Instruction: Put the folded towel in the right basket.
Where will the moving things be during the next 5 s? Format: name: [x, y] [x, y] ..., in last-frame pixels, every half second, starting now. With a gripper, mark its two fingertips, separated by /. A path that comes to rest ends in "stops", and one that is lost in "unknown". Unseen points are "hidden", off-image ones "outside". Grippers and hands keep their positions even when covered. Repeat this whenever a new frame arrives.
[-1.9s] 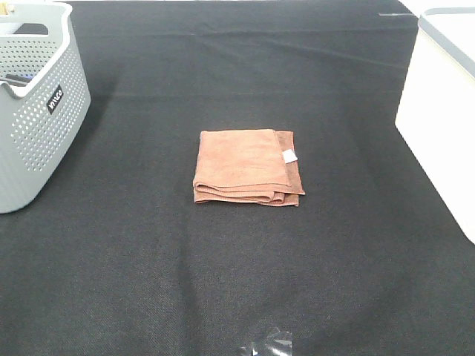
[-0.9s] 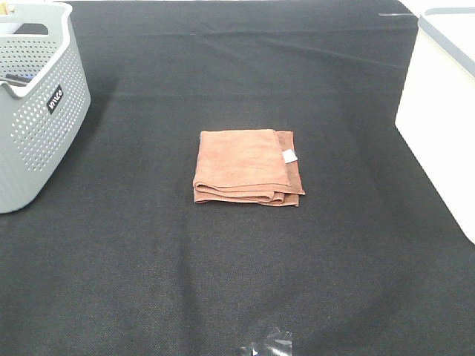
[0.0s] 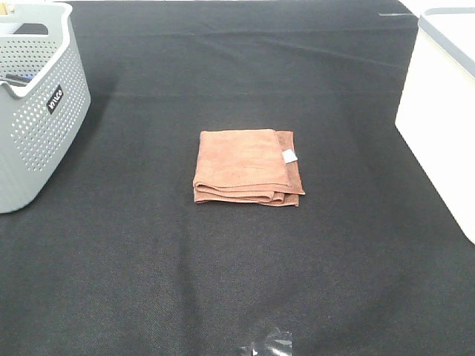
black robot gripper: outside outside outside outside outside outside [319, 44]/[382, 65] [299, 111]/[353, 128] [283, 137]/[330, 153] [278, 148]/[323, 165] [260, 148]/[304, 165]

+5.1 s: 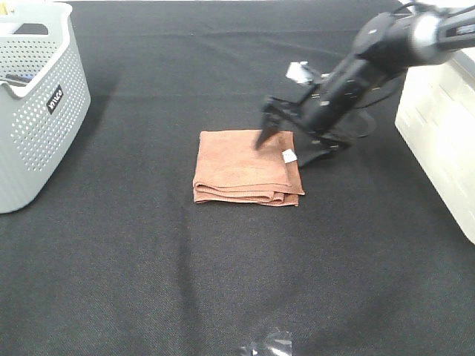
folded orange towel: [248, 167] [221, 170] [233, 141] hidden hidden hidden hidden hidden hidden hidden hidden
black robot gripper: [257, 148]/[301, 165] [214, 167]/[239, 166] [223, 129]/[246, 129] outside outside outside outside outside outside outside outside

